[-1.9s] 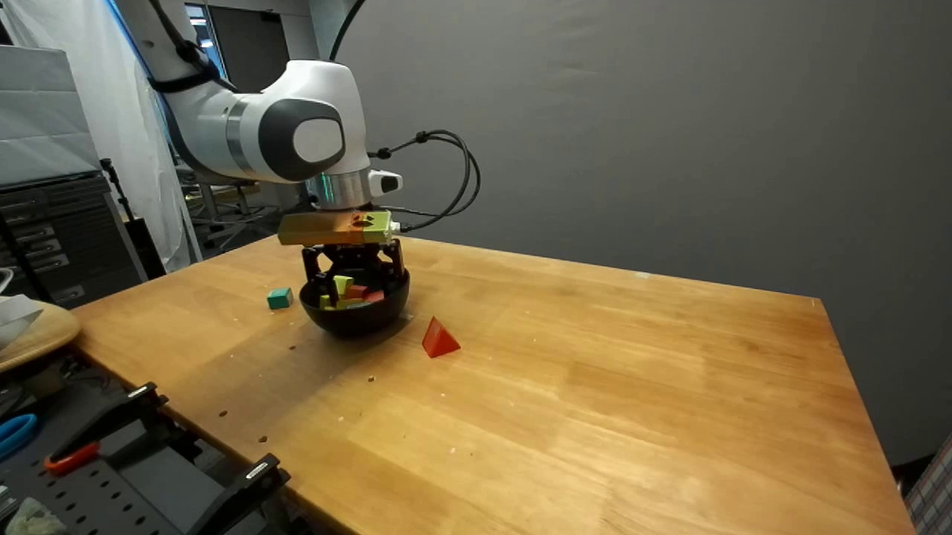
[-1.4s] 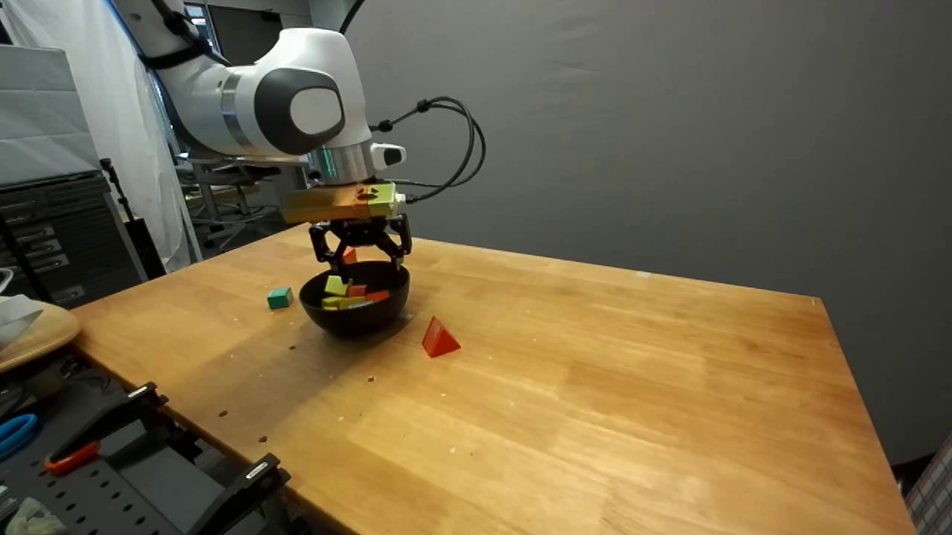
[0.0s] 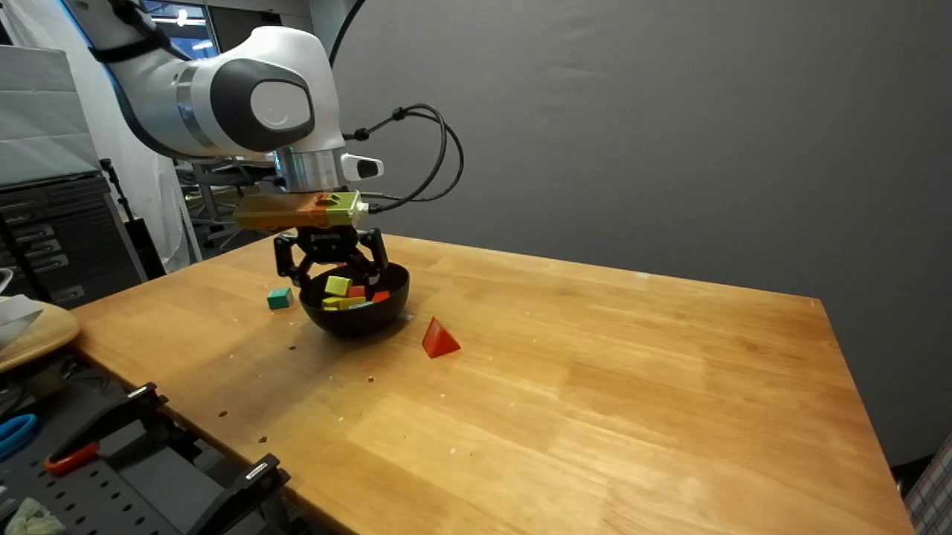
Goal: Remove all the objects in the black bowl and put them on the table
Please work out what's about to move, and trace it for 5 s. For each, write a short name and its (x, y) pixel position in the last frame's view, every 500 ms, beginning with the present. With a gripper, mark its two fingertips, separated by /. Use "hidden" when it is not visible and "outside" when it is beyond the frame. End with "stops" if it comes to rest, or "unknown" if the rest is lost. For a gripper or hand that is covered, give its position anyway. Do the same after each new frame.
green block: (359, 308) (368, 305) (379, 298) (396, 257) (413, 216) (467, 217) (476, 247) (479, 267) stops
yellow pentagonal block: (351, 305) (354, 301) (358, 298) (364, 290) (370, 282) stops
gripper: (369, 297)/(312, 300) (387, 312)/(331, 318) (393, 313)/(350, 319) (384, 290)/(356, 295) (412, 211)/(387, 218) (485, 212)/(461, 219) (517, 238)/(492, 243) (526, 233)/(485, 240) (516, 227)/(476, 235) (483, 199)/(440, 208) (465, 234)/(415, 239)

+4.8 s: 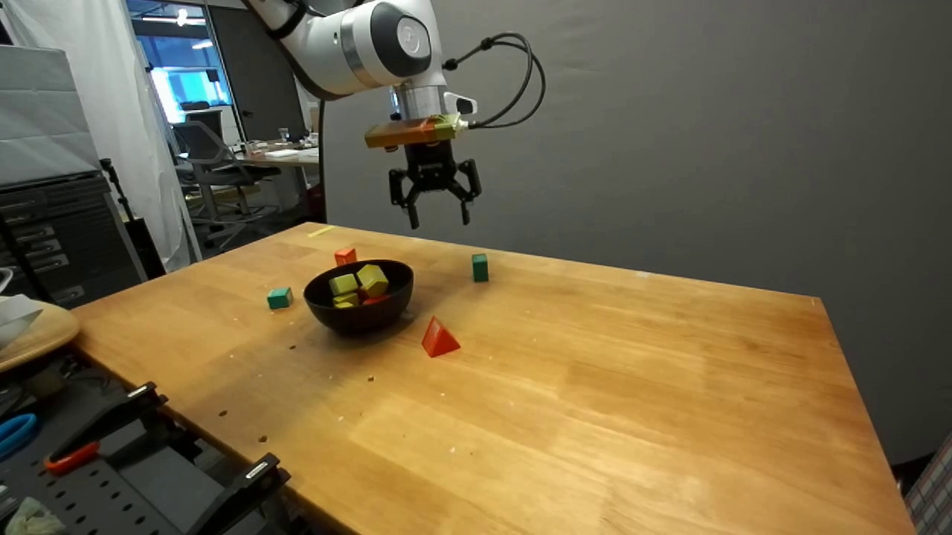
yellow pentagonal block: (372, 279) (372, 279) (372, 279) (372, 279) (373, 281) (377, 274) (384, 257) (384, 275) (393, 293) stops
gripper: (467, 223)/(420, 228) (459, 237)/(409, 241) (416, 249)/(366, 245) (404, 272)/(354, 267) (401, 289)/(354, 283) (386, 300)/(360, 296) (380, 279)/(377, 278) (379, 238)/(375, 238) (391, 246)/(370, 249) (407, 270)/(359, 271) (409, 292)/(363, 287)

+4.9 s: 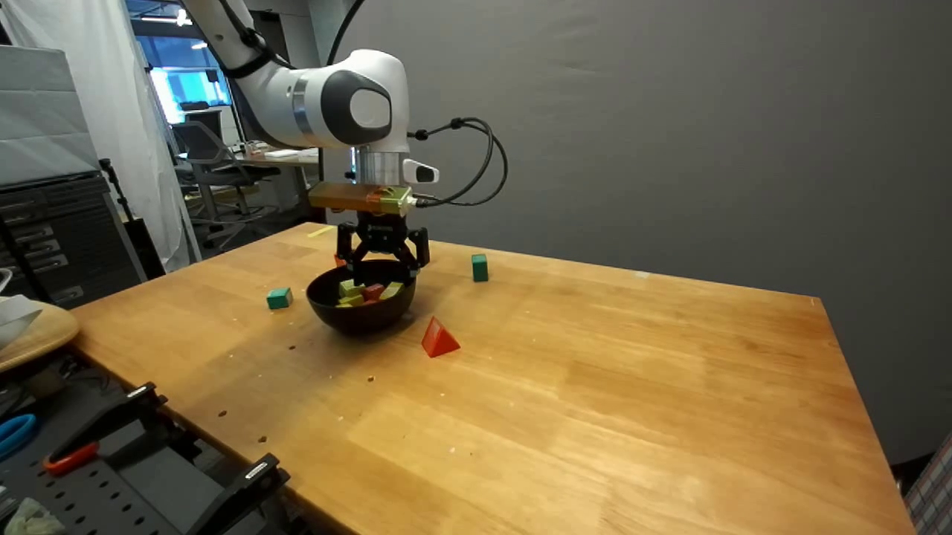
yellow pentagonal block: (393, 293) (388, 294) (385, 294) (386, 287) (402, 249) (422, 215) (432, 222) (432, 238) (429, 248) (427, 256) (427, 256)
gripper: (409, 290)/(362, 286) (404, 294)/(380, 291) (399, 296)/(380, 293) (397, 286)/(380, 284) (409, 242)/(392, 243) (428, 199)/(413, 202) (442, 215)/(427, 217) (441, 231)/(427, 233) (443, 241)/(426, 242) (447, 221)/(407, 223) (450, 191)/(408, 194)

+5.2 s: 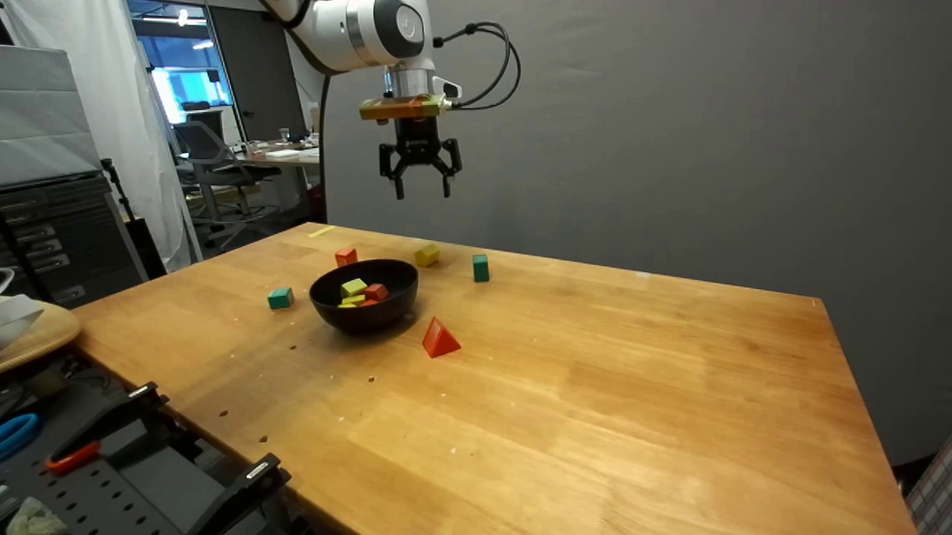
gripper: (447, 196)/(404, 199) (441, 211)/(395, 213) (397, 279)/(351, 276) (381, 297)/(336, 290) (375, 309)/(347, 301) (368, 306)/(364, 305) (371, 300)/(341, 294) (392, 310)/(342, 303) (399, 307)/(354, 301) (383, 309)/(365, 306) (374, 309)/(372, 309)

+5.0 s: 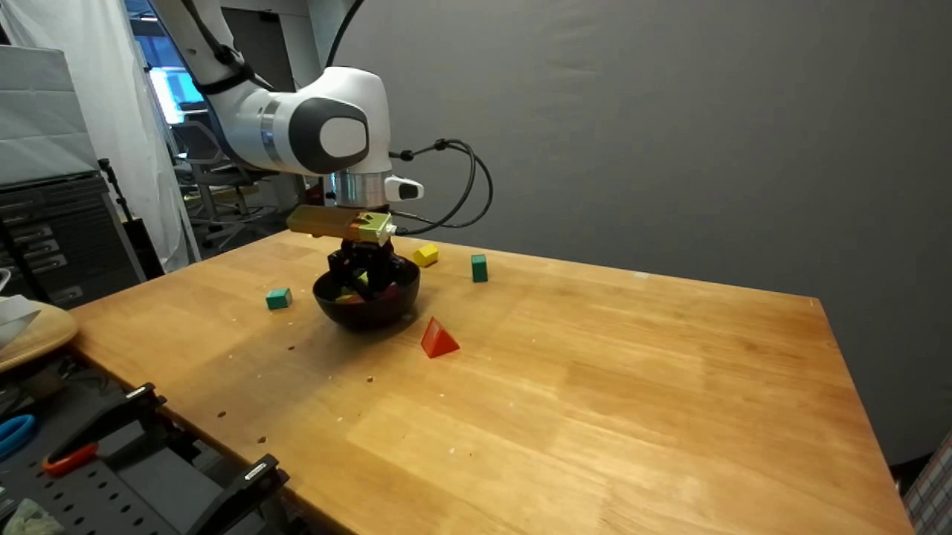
gripper: (374, 309)/(372, 309) (388, 302)/(361, 299) (399, 283)/(352, 276) (396, 287)/(350, 282) (402, 296)/(349, 298) (395, 291)/(341, 292) (386, 284)/(335, 282) (385, 289)/(335, 286) (388, 297)/(338, 295) (382, 311)/(337, 309) (378, 312)/(344, 310)

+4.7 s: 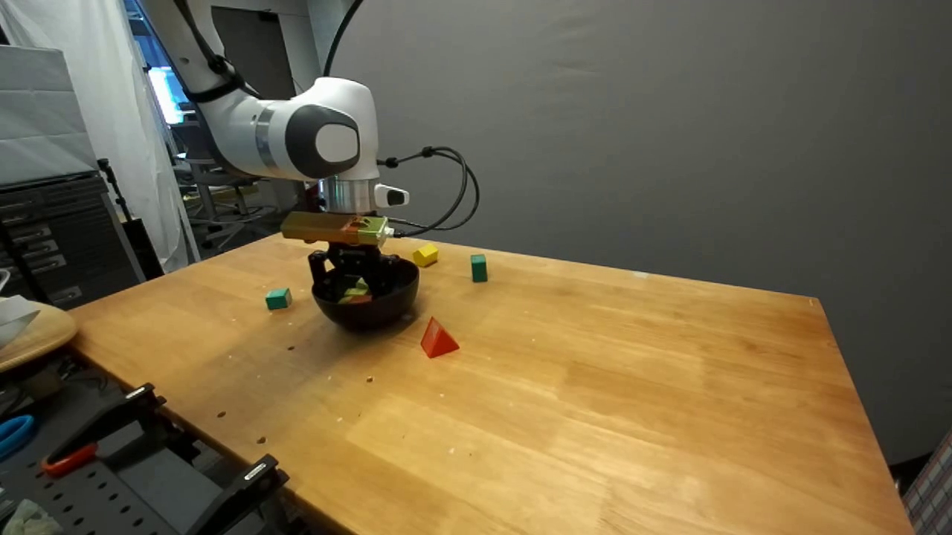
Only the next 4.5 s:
large red block: (359, 302) (360, 290) (318, 265) (256, 301) (256, 320) (256, 330) stops
small yellow block: (345, 302) (345, 291) (301, 266) (238, 301) (238, 320) (238, 330) stops
gripper: (376, 314)/(342, 313) (380, 296)/(345, 296) (336, 267)/(297, 270) (274, 310)/(234, 308) (276, 334)/(236, 332) (268, 318)/(214, 314) (311, 260)/(261, 259) (372, 229)/(321, 233) (378, 259)/(327, 262) (395, 281)/(346, 284)

